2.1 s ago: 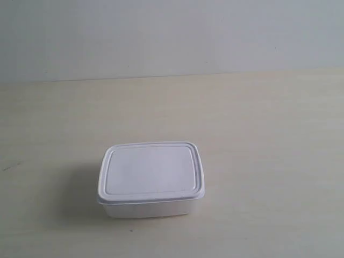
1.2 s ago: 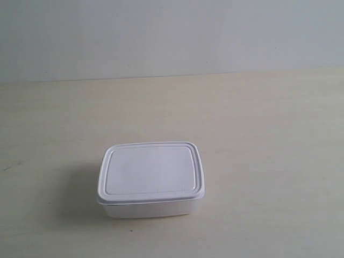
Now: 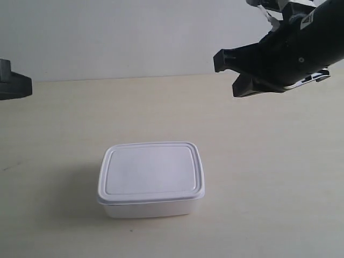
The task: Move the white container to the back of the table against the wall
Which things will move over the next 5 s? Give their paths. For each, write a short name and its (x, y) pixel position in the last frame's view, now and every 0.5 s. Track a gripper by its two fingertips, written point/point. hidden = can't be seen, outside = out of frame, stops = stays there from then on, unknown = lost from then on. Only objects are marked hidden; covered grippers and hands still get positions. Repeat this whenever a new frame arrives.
white lidded container: (151, 180) (151, 180) (151, 180) (151, 180) (151, 180) (152, 178) (156, 175) (157, 173) (159, 166) (160, 157) (159, 144)
robot's left gripper: (31, 86)/(31, 86) (72, 161)/(72, 161) (83, 221)/(84, 221) (97, 224)/(98, 224) (108, 222)/(109, 222) (107, 213)/(107, 213) (106, 202)/(107, 202) (127, 204)/(127, 204) (131, 204)/(131, 204) (135, 193)/(135, 193) (135, 163)/(135, 163)
robot's right gripper: (233, 93)/(233, 93) (226, 143)/(226, 143) (194, 198)/(194, 198) (193, 211)/(194, 211) (191, 211)/(191, 211) (187, 210)/(187, 210) (189, 198)/(189, 198) (196, 199)/(197, 199) (194, 191)/(194, 191) (184, 179)/(184, 179) (180, 156)/(180, 156)

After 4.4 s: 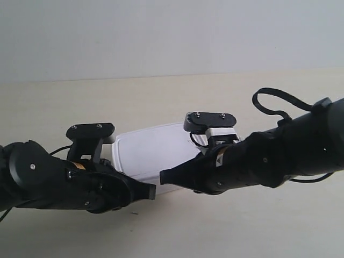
white lidded container: (160, 160) (159, 146) (158, 133) (157, 119) (158, 109) (160, 104) (161, 99) (163, 95) (158, 88) (157, 85) (157, 82)
robot's left gripper: (135, 194)/(136, 194) (135, 170)/(135, 170) (140, 157)/(140, 157) (132, 129)/(132, 129) (131, 127)/(131, 127) (133, 122)/(134, 122) (138, 108)/(138, 108) (124, 92)/(124, 92) (120, 76)/(120, 76) (137, 102)/(137, 102) (145, 95)/(146, 95)
robot's right gripper: (187, 182)/(187, 182) (180, 160)/(180, 160) (179, 149)/(179, 149) (187, 134)/(187, 134) (184, 120)/(184, 120) (180, 120)/(180, 120) (176, 115)/(176, 115) (176, 111)/(176, 111) (167, 97)/(167, 97) (181, 99)/(181, 99) (186, 93)/(186, 93)

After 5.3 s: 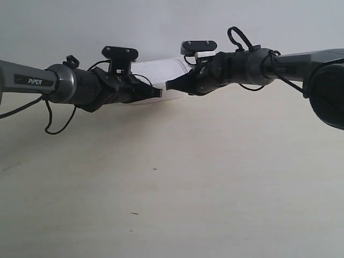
robot's left gripper: (143, 89)/(143, 89) (143, 84)/(144, 84) (144, 83)/(144, 83) (142, 83)/(143, 83) (144, 86)/(144, 86) (151, 84)/(151, 84) (112, 65)/(113, 65) (73, 55)/(73, 55) (5, 28)/(5, 28) outside outside
robot's right gripper: (186, 89)/(186, 89) (186, 83)/(186, 83) (186, 85)/(187, 85) (186, 83)/(187, 83) (187, 78)/(187, 78) (199, 69)/(200, 69) (202, 67)/(202, 67) (218, 57)/(218, 56) (254, 18)/(254, 18) (334, 33)/(334, 33) outside

